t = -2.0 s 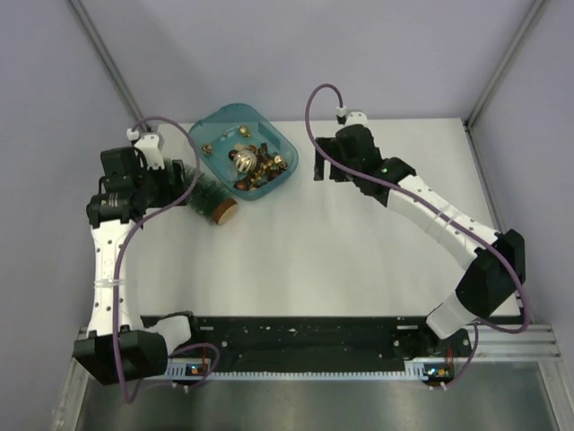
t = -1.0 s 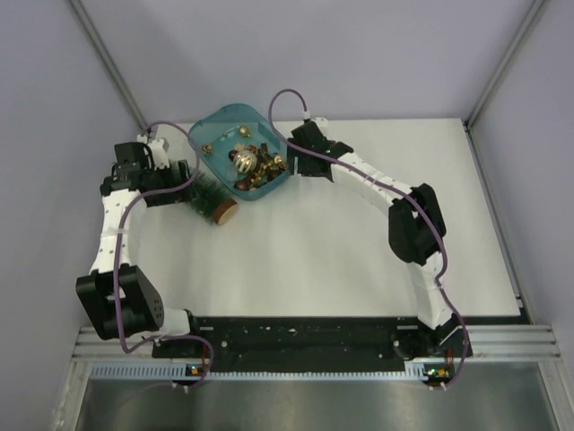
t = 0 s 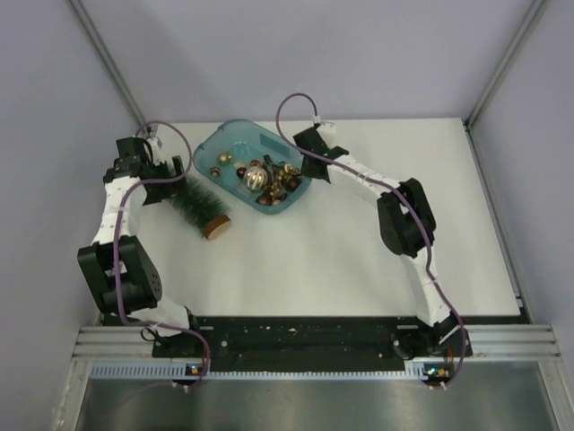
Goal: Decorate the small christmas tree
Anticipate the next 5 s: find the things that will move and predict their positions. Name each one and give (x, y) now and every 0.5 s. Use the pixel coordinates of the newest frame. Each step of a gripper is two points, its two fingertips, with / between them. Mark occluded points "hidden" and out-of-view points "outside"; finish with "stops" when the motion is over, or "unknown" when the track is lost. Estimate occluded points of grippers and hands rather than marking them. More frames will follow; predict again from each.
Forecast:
small green Christmas tree: (194, 199) (195, 199) (196, 199) (201, 198) (250, 197) (260, 200) (258, 203) (262, 203) (265, 203) (269, 202) (270, 205)
teal plastic tub of ornaments: (253, 166) (295, 170) (315, 171) stops
wire string lights with clear battery box: (244, 171) (284, 173) (303, 173) stops
robot's left gripper: (160, 200)/(189, 192) (156, 198)/(186, 190) (163, 201)/(190, 193) (195, 201)/(197, 200) (237, 208)/(237, 209) (244, 219)/(244, 219) (245, 219)/(245, 219) (248, 222)/(249, 222) (242, 213)/(259, 221) (227, 197)/(252, 206) (208, 195)/(238, 208)
robot's right gripper: (310, 172)/(315, 173) (364, 186)/(370, 188) (375, 177)/(390, 181) (375, 171)/(390, 176) (333, 183)/(348, 185) (284, 188)/(304, 190) (266, 191)/(283, 191) (268, 195)/(271, 194) (274, 186)/(274, 186) (272, 186)/(272, 186) (292, 210)/(292, 210)

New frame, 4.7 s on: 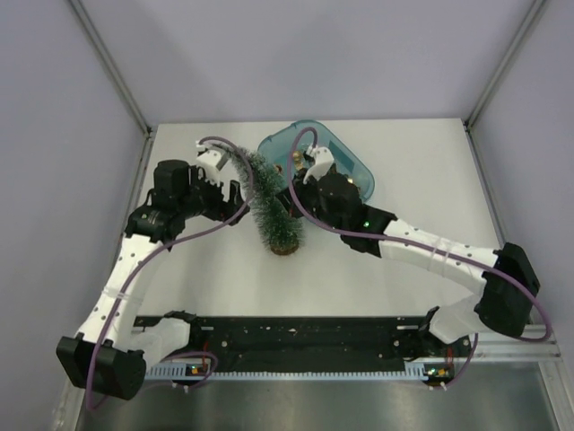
small green Christmas tree: (269, 201) (270, 208) (271, 214) (272, 220) (274, 225) stops
robot's left gripper: (223, 197)/(248, 208) (199, 193)/(231, 206) (199, 203)/(231, 212) (202, 199)/(234, 207) (199, 203)/(231, 210) (182, 208)/(217, 212) (185, 210)/(219, 213) (166, 199)/(203, 199) (139, 188)/(175, 179) (162, 207)/(195, 204) (165, 212)/(196, 210)
robot's right gripper: (276, 193)/(276, 193) (292, 215)/(292, 215) (287, 221)/(287, 221) (284, 220)/(284, 220) (286, 227)/(287, 227) (296, 239)/(300, 237) (297, 237)/(315, 228) (321, 159)/(344, 156) (304, 149)/(323, 149) (294, 143)/(306, 143) (296, 146)/(298, 146)

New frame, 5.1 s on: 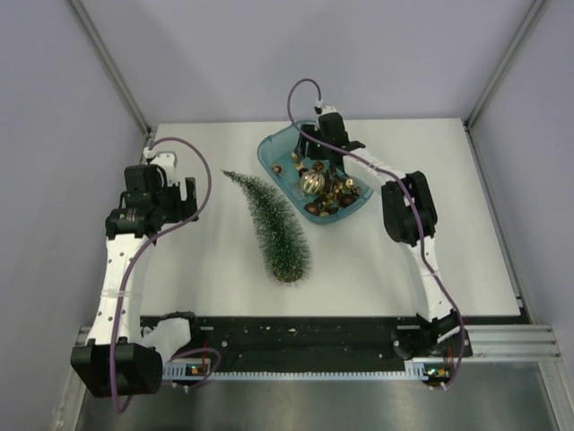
wire string lights with clear battery box: (303, 173) (303, 173) (303, 173) (303, 173) (303, 173) (302, 167) (300, 151) (298, 135) (297, 127) (301, 122) (307, 124)
robot's left gripper: (163, 211)/(196, 209) (162, 211)/(195, 210) (162, 211)/(194, 210) (160, 210)/(194, 209) (159, 210)/(192, 209) (158, 210)/(191, 209) (157, 209)/(192, 208) (147, 178)/(186, 177) (159, 115)/(198, 126) (222, 94)/(253, 117) (256, 78)/(281, 107)
robot's right gripper: (295, 152)/(311, 152) (311, 130)/(334, 134) (305, 152)/(323, 161) (298, 150)/(310, 160) (305, 147)/(307, 149) (309, 137)/(309, 137) (298, 87)/(298, 87) (289, 31)/(289, 31) (279, 38)/(280, 38) (286, 24)/(287, 24) (287, 35)/(288, 35)

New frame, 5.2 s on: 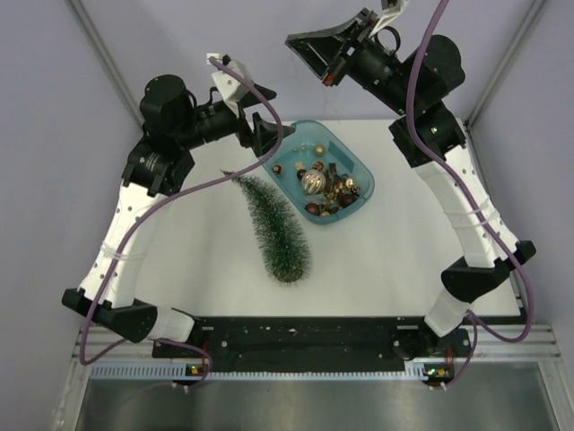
wire string lights with clear battery box: (307, 128) (310, 125) (311, 122) (314, 117) (336, 110) (341, 109) (346, 108) (350, 107) stops
robot's left gripper: (273, 93)/(293, 126) (256, 89)/(279, 117) (258, 81)/(285, 119) (251, 68)/(286, 101) (301, 97)/(319, 131) (337, 138)/(345, 173) (339, 132)/(347, 147) (347, 133)/(355, 154) (305, 96)/(335, 125) (315, 115)/(334, 152) (340, 126)/(354, 162)
robot's right gripper: (285, 39)/(286, 39) (292, 39)/(292, 39) (292, 41)/(292, 41) (296, 36)/(296, 36) outside (326, 3)/(326, 3) (340, 0)/(340, 0) (347, 0)/outside outside stops

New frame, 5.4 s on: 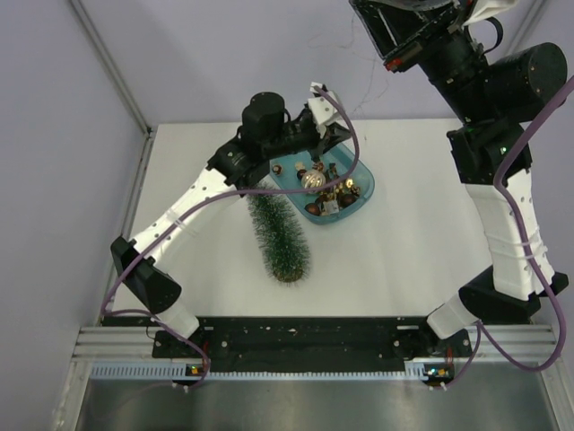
wire string lights with clear battery box: (350, 102) (328, 97) (294, 126) (270, 161) (274, 178) (280, 184) (300, 198) (321, 225) (331, 239) (330, 244) (319, 246)
robot's left gripper: (350, 133)/(350, 134) (304, 78)/(305, 79) (231, 71)/(231, 71) (219, 154)/(219, 155) (203, 167)/(230, 182) (177, 167)/(212, 177) (167, 176)/(204, 185) (185, 180)/(220, 205) (211, 191)/(236, 228) (230, 198)/(246, 239) (288, 215)/(289, 264)
robot's right gripper: outside outside outside (304, 63)/(304, 63) (305, 84)/(305, 84) (309, 96)/(310, 96) (349, 122)/(350, 122) (374, 175)/(374, 175) (379, 218)/(379, 218) (370, 222)/(370, 221) (332, 227)/(332, 227)

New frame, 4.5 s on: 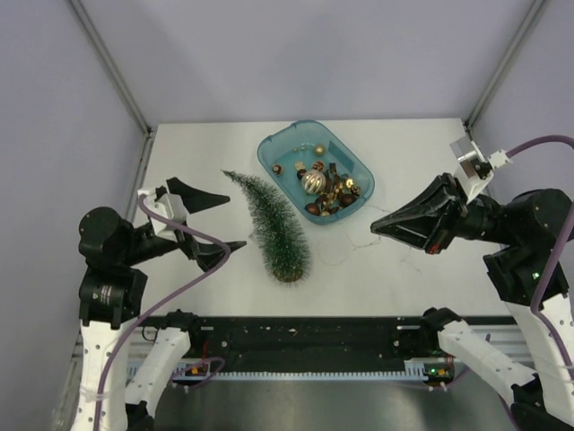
wire string lights with clear battery box: (331, 243) (319, 246) (317, 248) (297, 263) (283, 271) (271, 271) (260, 272) (253, 272) (240, 272) (223, 270) (209, 267)
robot's left gripper: (230, 197)/(246, 239) (288, 215)/(289, 263) (287, 235)/(285, 281) (286, 227)/(287, 274) (280, 233)/(281, 279) (270, 262)/(267, 308) (266, 268)/(265, 308) (257, 291)/(257, 293) (228, 290)/(228, 291) (191, 281)/(191, 282) (167, 271)/(167, 272)
robot's right gripper: (370, 222)/(370, 221) (333, 227)/(333, 227) (328, 227)/(328, 227) (306, 252)/(306, 251) (284, 270)/(284, 270) (257, 275)/(257, 275) (234, 279)/(234, 279) (233, 273)/(233, 273) (239, 283)/(241, 270) (254, 273)/(261, 255) (258, 199)/(282, 172)

